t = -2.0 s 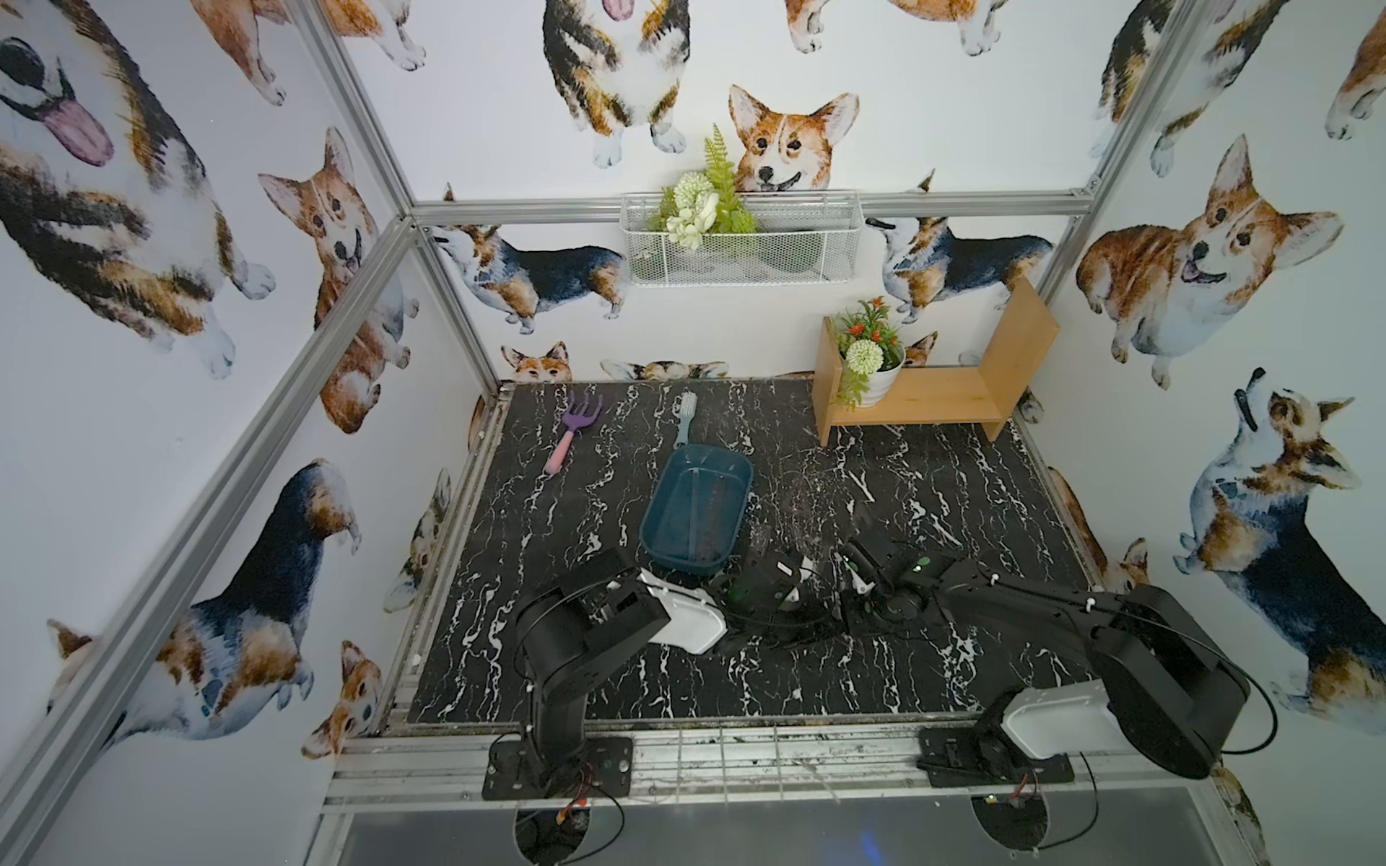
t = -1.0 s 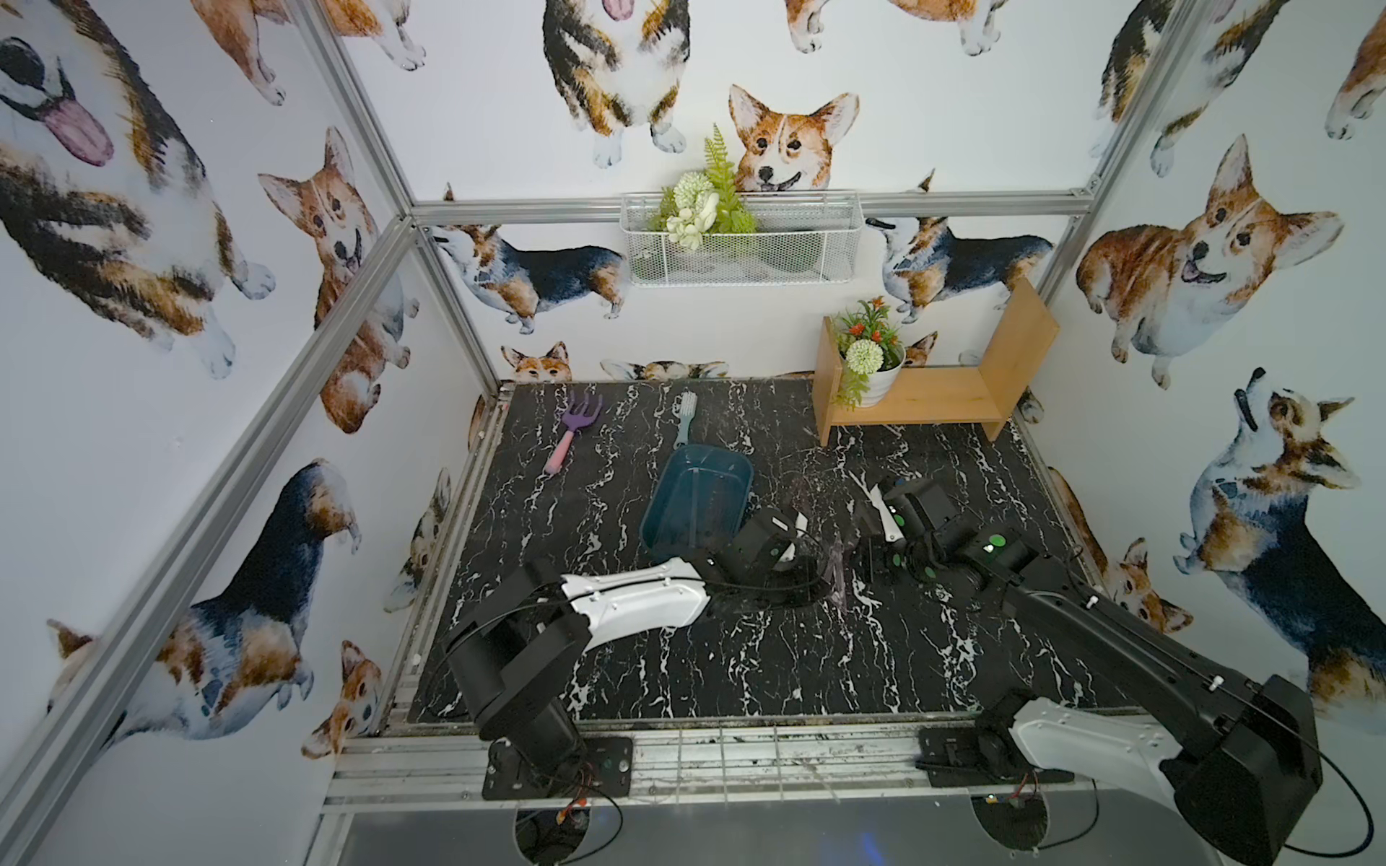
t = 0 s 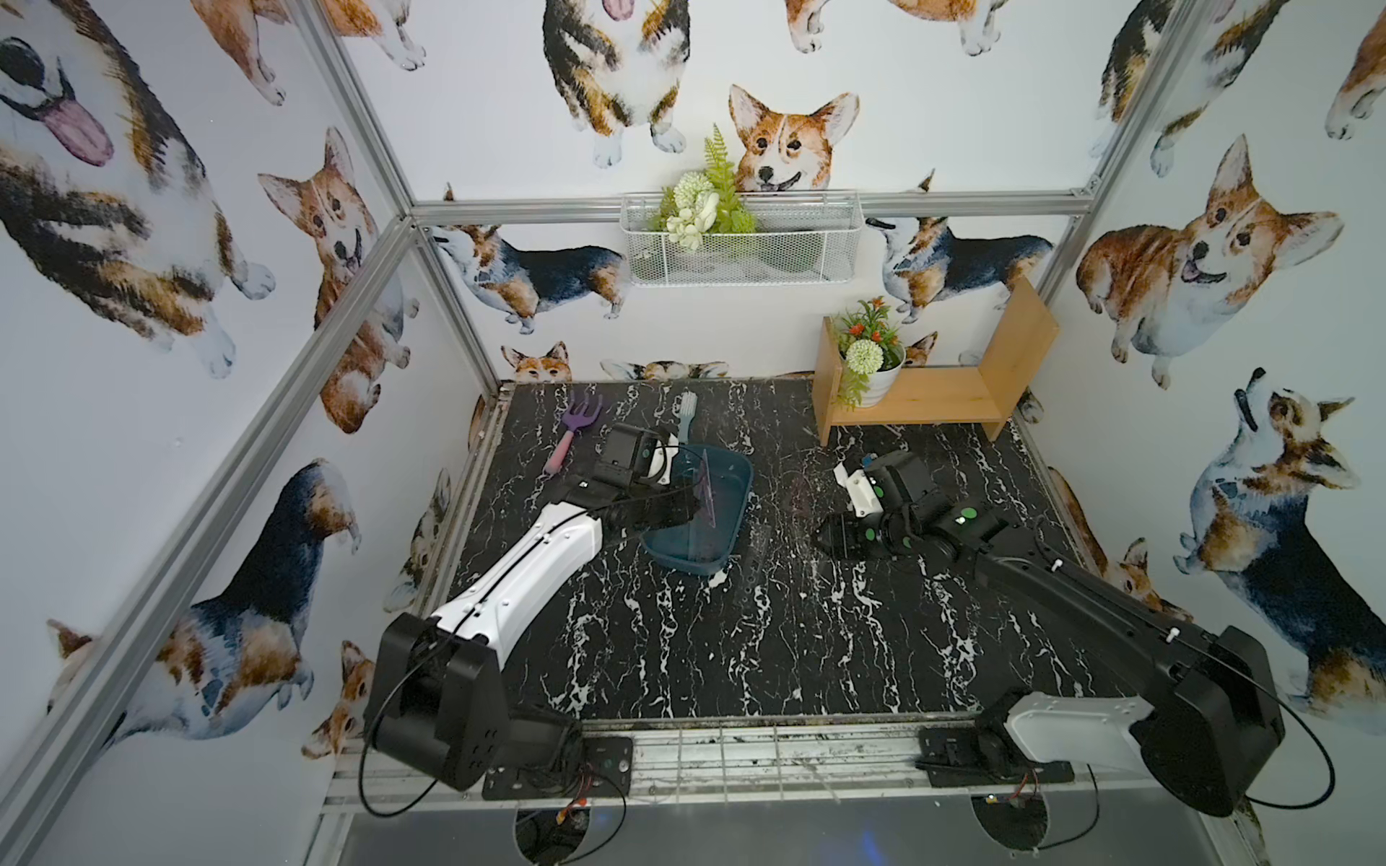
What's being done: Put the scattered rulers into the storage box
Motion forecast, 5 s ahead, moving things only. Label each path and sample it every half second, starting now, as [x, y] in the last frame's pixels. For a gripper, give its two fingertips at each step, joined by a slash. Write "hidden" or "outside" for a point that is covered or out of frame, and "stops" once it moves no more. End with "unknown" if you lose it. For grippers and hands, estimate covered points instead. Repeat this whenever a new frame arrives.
left gripper: [700, 509]/[700, 500] [706, 514]/[706, 506] [712, 519]/[712, 510] [713, 511]/[713, 497] [706, 488]/[707, 469] [713, 488]/[715, 467] [748, 523]/[750, 500] [765, 554]/[767, 530] [765, 556]/[767, 533] [772, 558]/[775, 535] [780, 559]/[782, 538]
right gripper: [814, 543]/[812, 535] [810, 545]/[809, 536] [808, 546]/[808, 538] [808, 547]/[808, 538] [809, 541]/[809, 533] [821, 530]/[821, 522] [834, 527]/[834, 519] [832, 535]/[832, 526] [827, 535]/[827, 526] [839, 542]/[839, 533] [850, 549]/[850, 541]

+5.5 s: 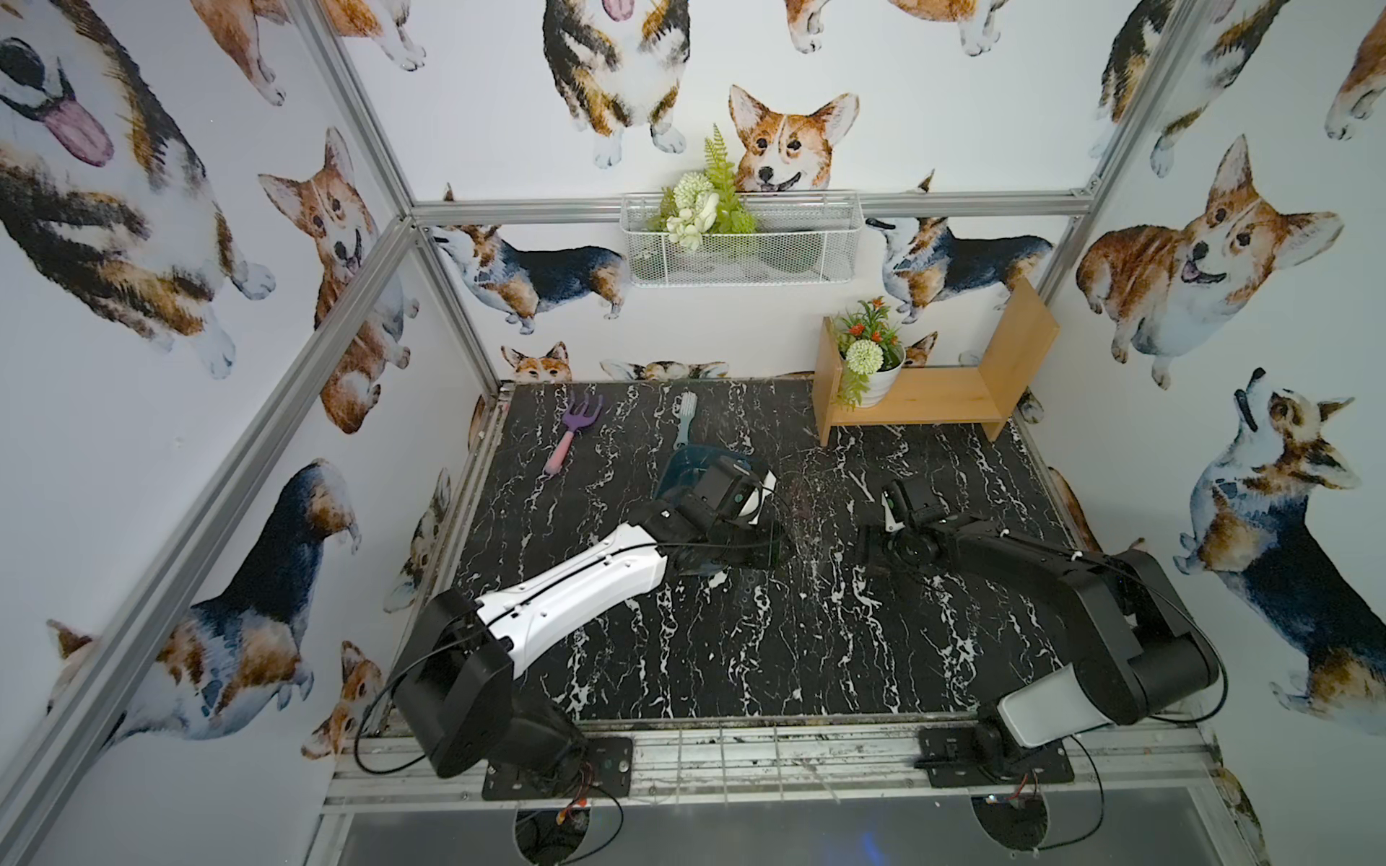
transparent triangle ruler: [849, 546] [849, 546] [849, 557] [847, 577] [847, 588] stops
left gripper: [788, 561]/[790, 541] [790, 561]/[792, 543] [789, 562]/[791, 543] [787, 564]/[789, 546] [788, 567]/[790, 549] [792, 571]/[794, 552] [799, 581]/[799, 563] [821, 599]/[820, 582] [830, 618]/[827, 601] [834, 615]/[832, 598] [841, 609]/[839, 594]
right gripper: [862, 556]/[862, 548] [844, 555]/[844, 546] [841, 570]/[841, 561] [840, 595]/[840, 587] [841, 612]/[841, 603] [846, 617]/[846, 609] [855, 598]/[855, 589] stops

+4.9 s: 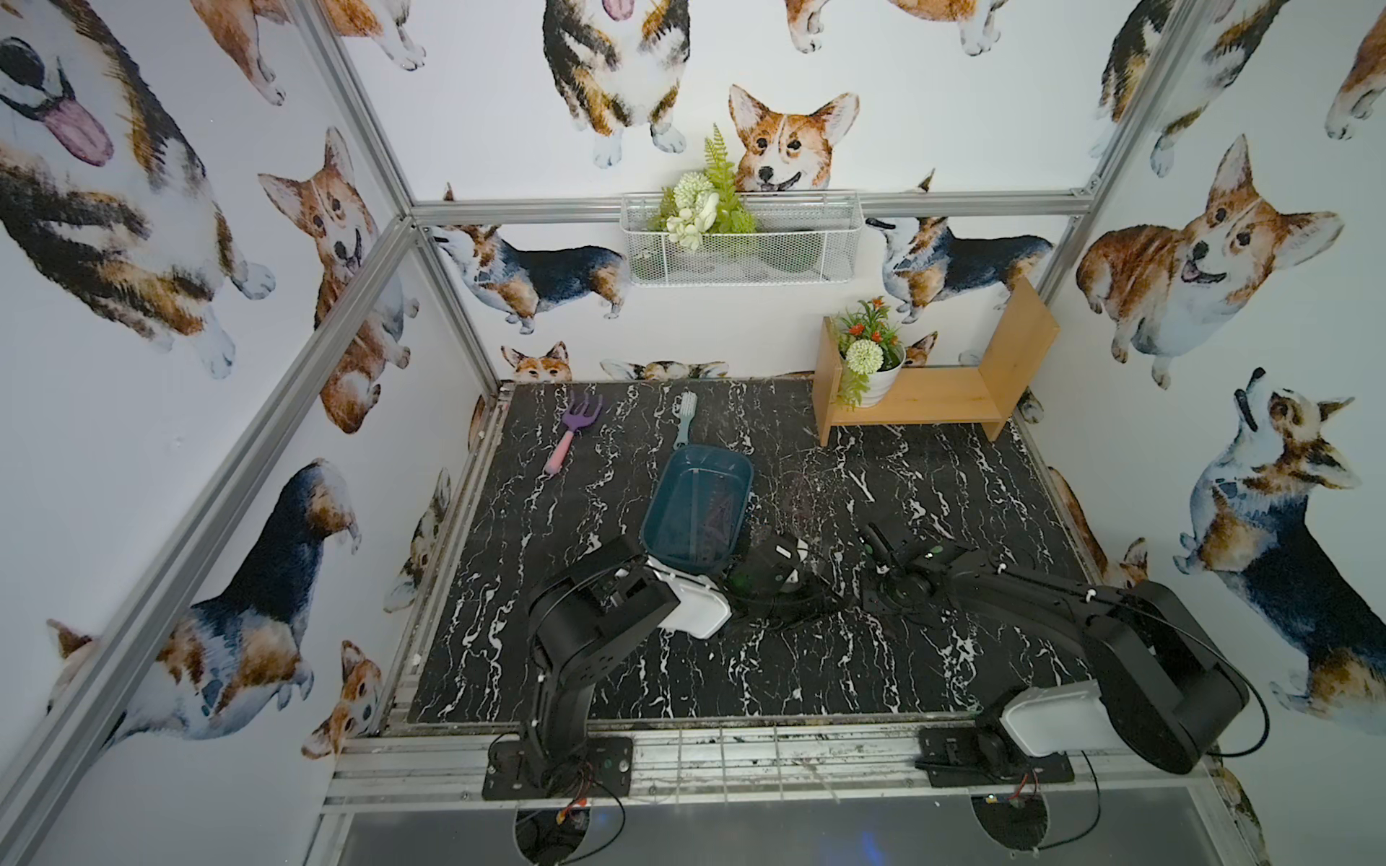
transparent triangle ruler: [847, 591] [847, 591] [845, 590] [840, 587] [840, 587] [828, 582] stops
left gripper: [838, 611]/[836, 595] [851, 606]/[846, 591] [844, 606]/[840, 590] [831, 604]/[829, 587] [829, 604]/[827, 587] [809, 602]/[809, 583] [802, 598]/[802, 579] [802, 597]/[802, 578] [807, 596]/[807, 578] [814, 597]/[814, 581] [825, 596]/[824, 585]
right gripper: [864, 606]/[864, 598] [859, 601]/[859, 593] [856, 600]/[856, 591] [851, 600]/[851, 591] [851, 602]/[851, 593] [841, 598]/[841, 589] stops

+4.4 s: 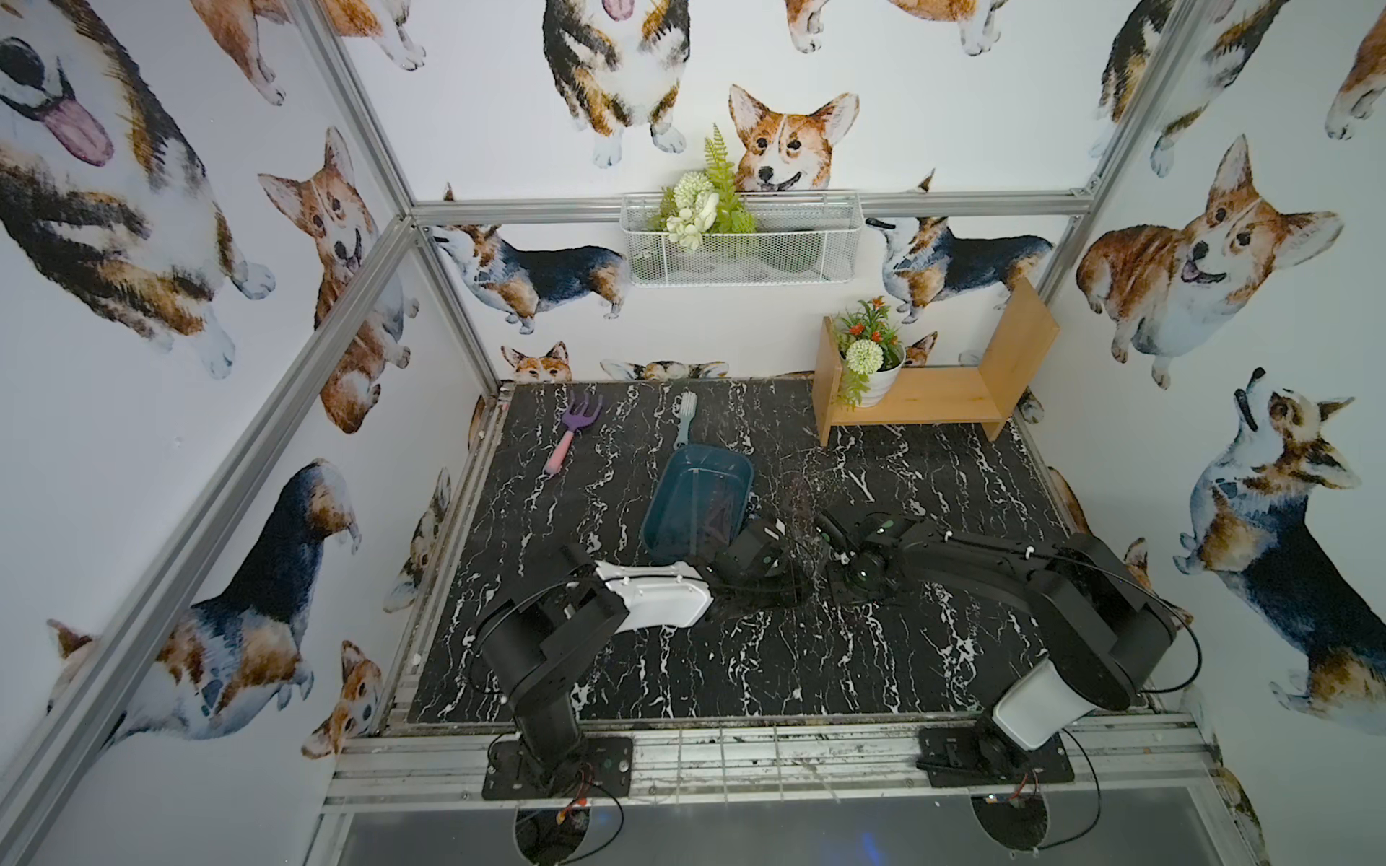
transparent triangle ruler: [819, 578] [825, 578] [830, 577] [831, 572] [806, 534] [754, 495] [706, 480] [707, 486] [713, 502] [717, 512] [715, 516]
left gripper: [812, 598]/[812, 580] [823, 596]/[822, 584] [831, 594]/[829, 586] [828, 590]/[828, 581] [801, 552]/[801, 543] [746, 508]/[746, 500] [693, 486]/[693, 478] [696, 494]/[696, 485] [708, 515]/[708, 506] [713, 517]/[713, 505] [705, 491]/[705, 474]
right gripper: [829, 593]/[829, 585] [834, 593]/[834, 585] [841, 589]/[841, 581] [853, 571]/[853, 562] [853, 550]/[853, 541] [842, 532]/[842, 523] [826, 525]/[826, 517] stops

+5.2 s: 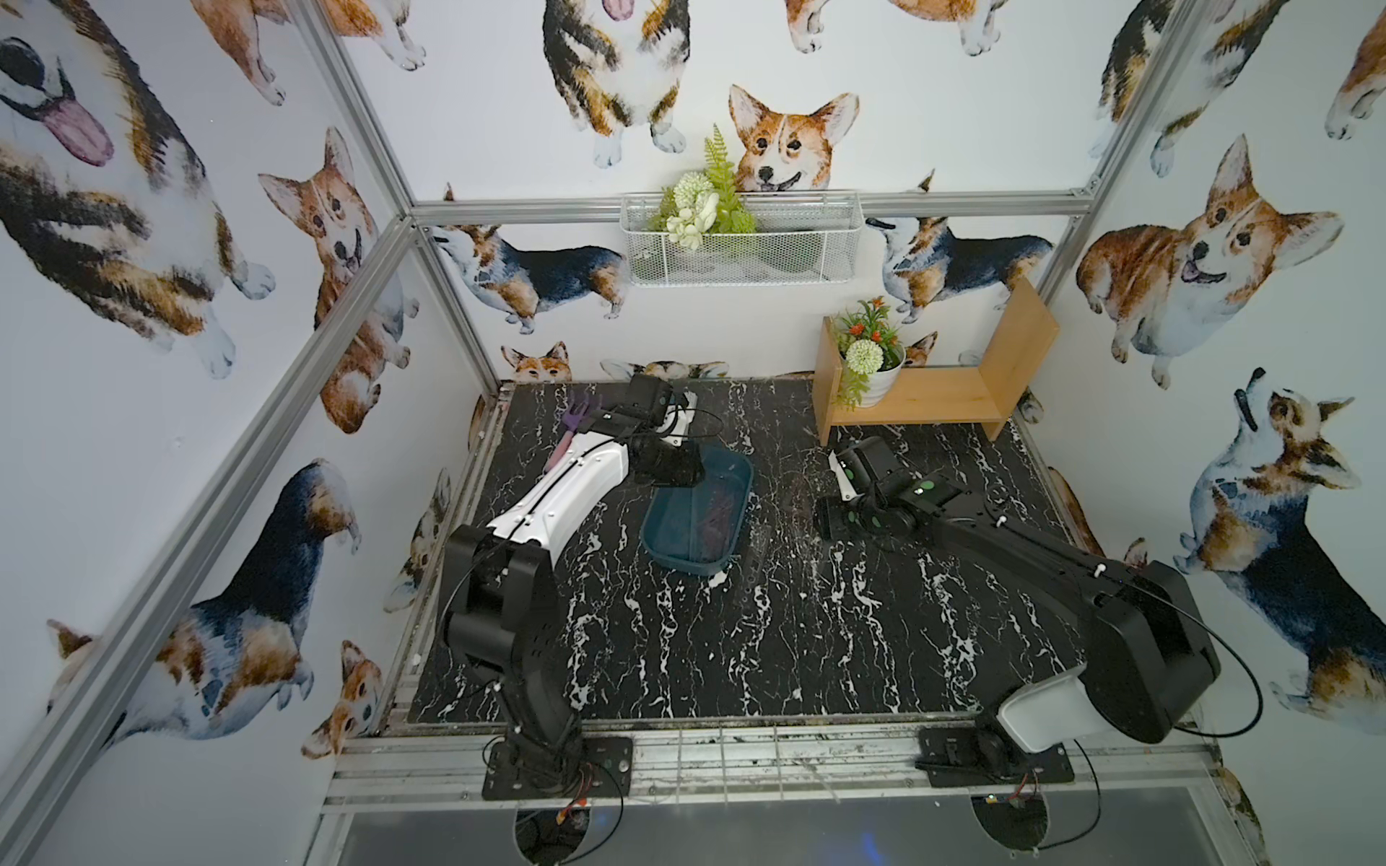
left gripper: [702, 481]/[702, 461] [702, 485]/[704, 463] [697, 530]/[702, 507] [700, 537]/[704, 513] [706, 537]/[709, 514] stops
right gripper: [816, 530]/[816, 522] [810, 539]/[810, 530] [790, 554]/[790, 546] [786, 556]/[786, 548] [798, 570]/[798, 562] [810, 585]/[810, 576] [805, 585]/[805, 576] [800, 585]/[800, 576] [810, 576]/[810, 567] [795, 556]/[795, 548] [799, 559]/[799, 550]

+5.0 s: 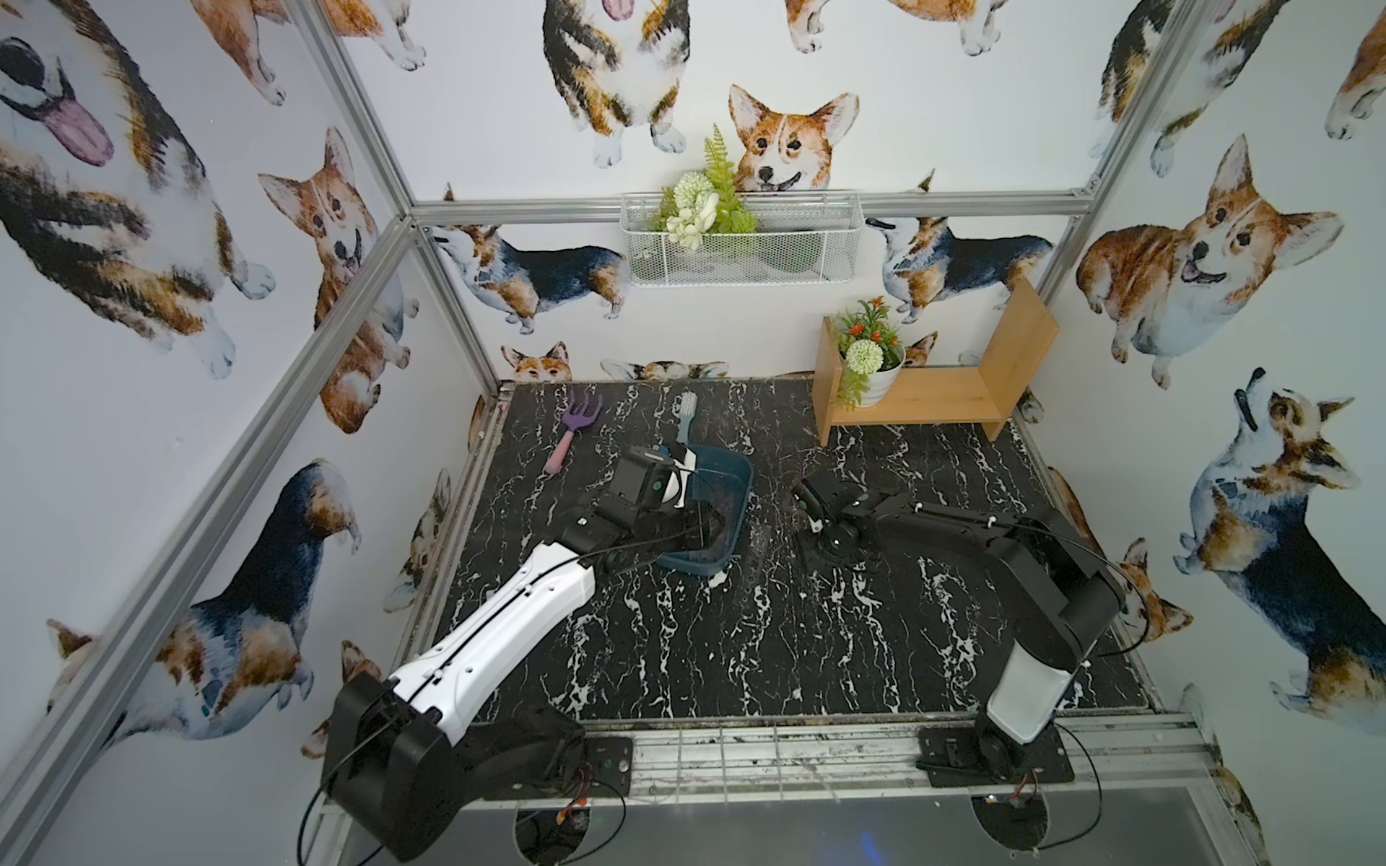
transparent protractor: [803, 522] [813, 527] [823, 532] [829, 535] [829, 535] [829, 535] [834, 535] [834, 535] [829, 517] [822, 494] [819, 481]
left gripper: [717, 539]/[719, 517] [747, 553]/[749, 532] [777, 567]/[779, 546] [801, 578]/[802, 557] [816, 580]/[816, 561] [827, 570]/[825, 553] [835, 553]/[831, 542] [834, 554]/[832, 547] [827, 535]/[826, 528] [819, 510]/[819, 502] [814, 496]/[814, 487]
right gripper: [799, 559]/[799, 550] [817, 560]/[817, 552] [836, 562]/[836, 553] [847, 563]/[847, 554] [847, 563]/[847, 554] [845, 561]/[845, 552] [843, 561]/[843, 552] [844, 561]/[844, 552] [853, 551]/[853, 542] [862, 538]/[862, 529] [868, 530]/[868, 522]

